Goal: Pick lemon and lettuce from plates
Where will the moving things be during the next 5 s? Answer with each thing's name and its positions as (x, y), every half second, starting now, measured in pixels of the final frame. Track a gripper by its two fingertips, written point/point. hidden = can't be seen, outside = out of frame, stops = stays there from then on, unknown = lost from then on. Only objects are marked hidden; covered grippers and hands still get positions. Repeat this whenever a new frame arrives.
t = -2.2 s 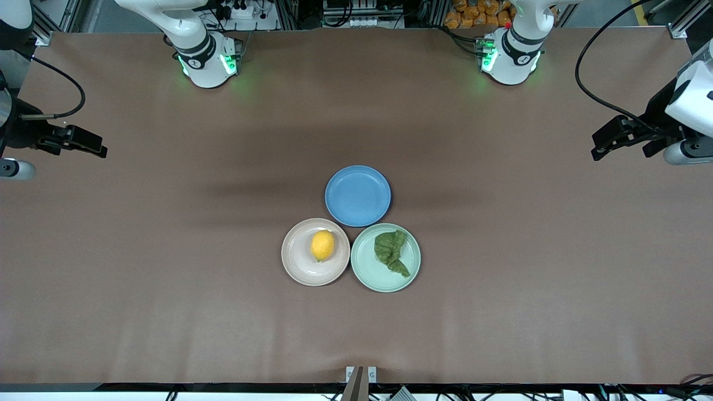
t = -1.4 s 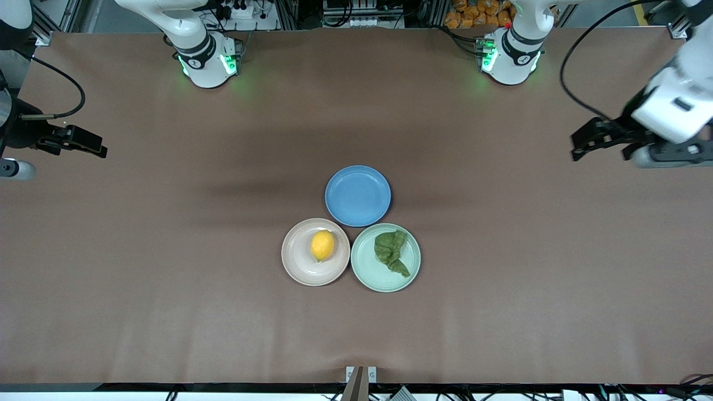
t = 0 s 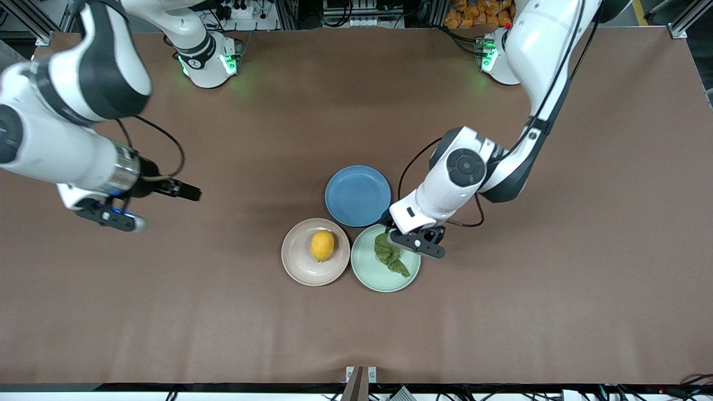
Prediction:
yellow lemon: (322, 245) (322, 245) (322, 245) (322, 245) (321, 246) (321, 248) (320, 248) (320, 248) (318, 249) (310, 249) (298, 247)
green lettuce leaf: (391, 252) (391, 252) (391, 253) (391, 253) (390, 259) (407, 266) (455, 272) (524, 270) (524, 251) stops
robot's left gripper: (387, 230)/(418, 242) (383, 237)/(411, 248) (381, 242)/(406, 251) (383, 246)/(402, 252) (390, 250)/(394, 251) (397, 258)/(397, 258) (453, 261)/(453, 261) (526, 264)/(527, 264) (529, 253)/(535, 253) (520, 258)/(539, 259) (545, 255)/(580, 258)
robot's right gripper: (164, 186)/(198, 195) (211, 201)/(244, 210) (257, 216)/(287, 227) (280, 226)/(307, 238) (292, 230)/(315, 247) (309, 233)/(332, 249) (312, 235)/(335, 251) (317, 237)/(334, 249) (317, 237)/(333, 249) (309, 237)/(327, 249) (290, 235)/(310, 245)

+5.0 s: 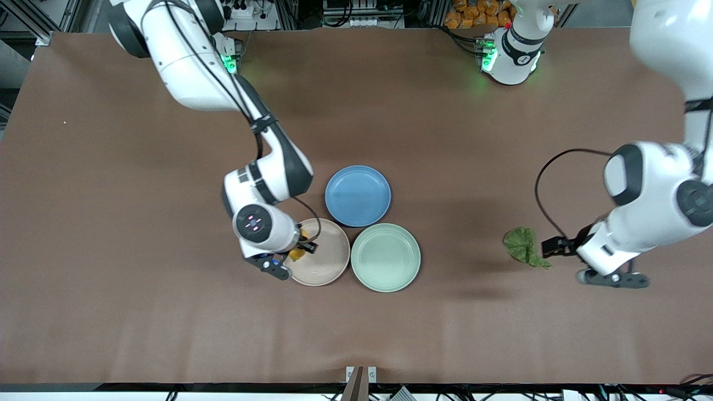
yellow lemon: (299, 247) (256, 245) (207, 252) (158, 255) (125, 249) (119, 235) (122, 221) (139, 221) (151, 224) (164, 221) (170, 220)
robot's left gripper: (544, 256)/(579, 259) (584, 222)/(627, 226) (607, 190)/(657, 194) (621, 165)/(673, 164) (606, 150)/(658, 151) (610, 143)/(662, 143) stops
robot's right gripper: (291, 235)/(311, 246) (248, 237)/(270, 244) (203, 245)/(228, 249) (142, 251)/(168, 253) (114, 247)/(142, 249) (107, 225)/(134, 226) (114, 216)/(138, 217) (130, 218)/(153, 218) (147, 223)/(169, 222) (153, 222)/(175, 222) (152, 221)/(180, 222)

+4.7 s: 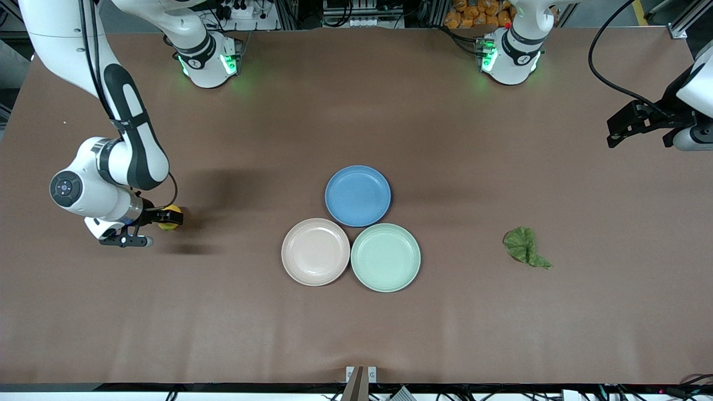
robot's right gripper: (152, 221)/(180, 222) (151, 221)/(179, 222) (145, 227)/(174, 228) (133, 218)/(163, 218) (107, 212)/(141, 212) (81, 194)/(116, 194) (65, 172)/(101, 172) (54, 154)/(93, 158) (51, 151)/(92, 154) stops

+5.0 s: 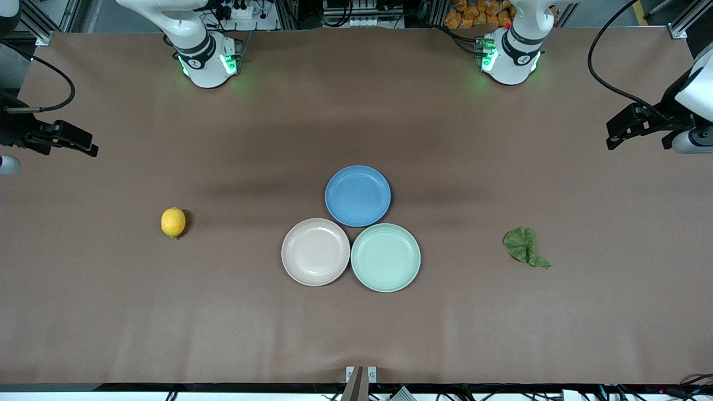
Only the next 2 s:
robot's left gripper: (611, 146)/(661, 145) (605, 145)/(656, 145) (593, 144)/(642, 146) stops

